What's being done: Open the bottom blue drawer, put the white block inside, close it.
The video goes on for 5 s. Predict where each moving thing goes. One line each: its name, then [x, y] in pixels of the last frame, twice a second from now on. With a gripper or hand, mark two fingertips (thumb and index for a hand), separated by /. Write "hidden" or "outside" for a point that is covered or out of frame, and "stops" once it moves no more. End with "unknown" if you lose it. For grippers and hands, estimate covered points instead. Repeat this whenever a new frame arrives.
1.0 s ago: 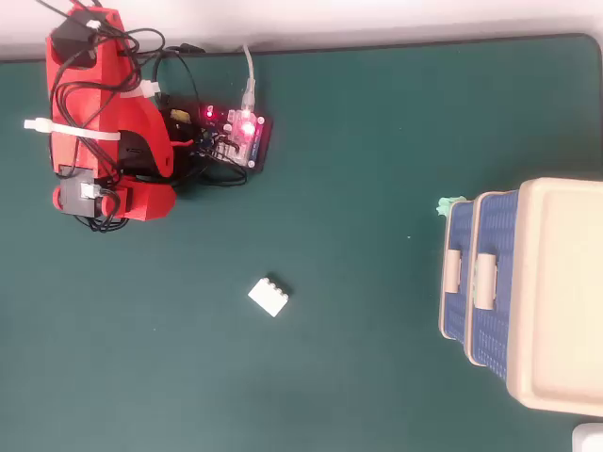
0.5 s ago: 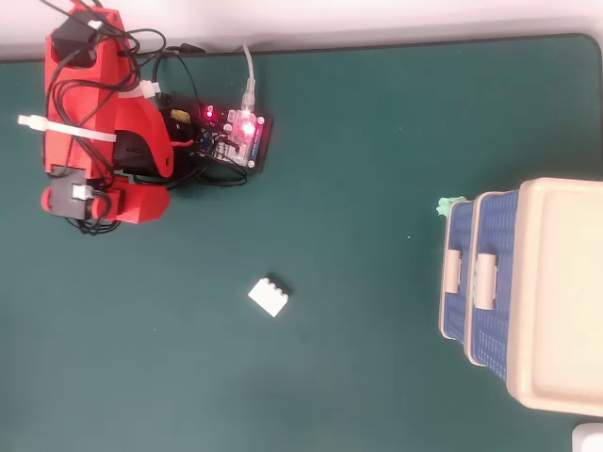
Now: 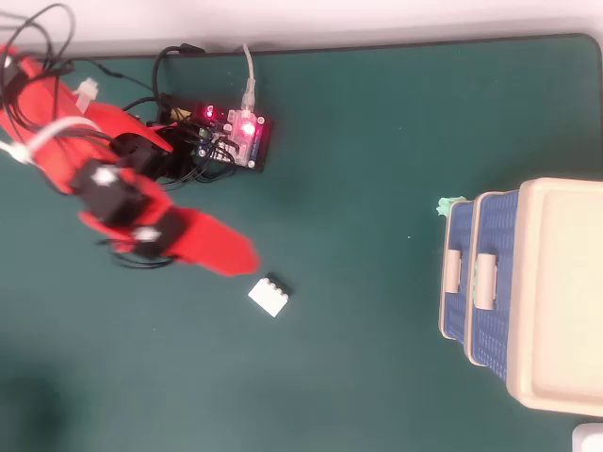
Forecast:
white block: [269, 298] [269, 298] [269, 298] [269, 298] [269, 298] [269, 298] [269, 298] [269, 297] [271, 297] [341, 303] [422, 305]
blue drawer with beige handle: [496, 276] [496, 276] [496, 276] [496, 276] [454, 271] [444, 270] stops
human hand: outside [34, 450]/[27, 440] [70, 447]/[71, 430] [99, 446]/[95, 421] [50, 450]/[43, 428] outside outside outside outside outside outside
gripper: [250, 235]/[259, 259] [382, 266]/[389, 271] [436, 270]/[440, 276] [449, 269]/[452, 272] [399, 254]/[402, 256] [332, 261]/[338, 270] [268, 267]/[243, 286] [291, 273]/[269, 289] [291, 284]/[280, 293] [280, 296]/[272, 310] [416, 295]/[427, 308]

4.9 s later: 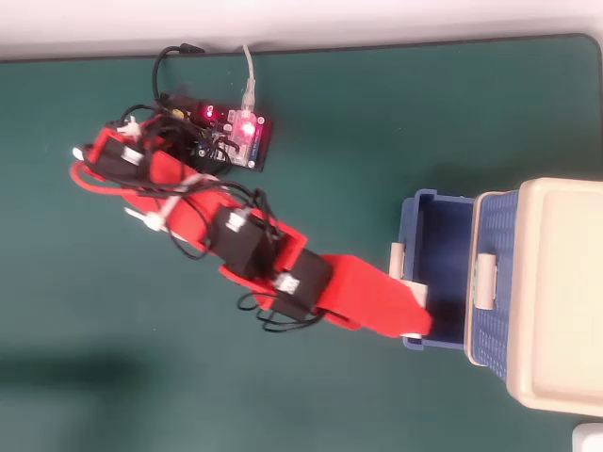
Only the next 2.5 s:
white block: [411, 309] [466, 290] [477, 286] hidden hidden hidden
blue drawer with beige handle: [444, 270] [444, 270] [444, 270] [485, 275] [496, 276] [496, 276]
gripper: [402, 297]/[412, 311] [408, 276]/[428, 298] [347, 243]/[363, 268] [420, 252]/[437, 274] [294, 279]/[297, 314] [177, 229]/[153, 212]

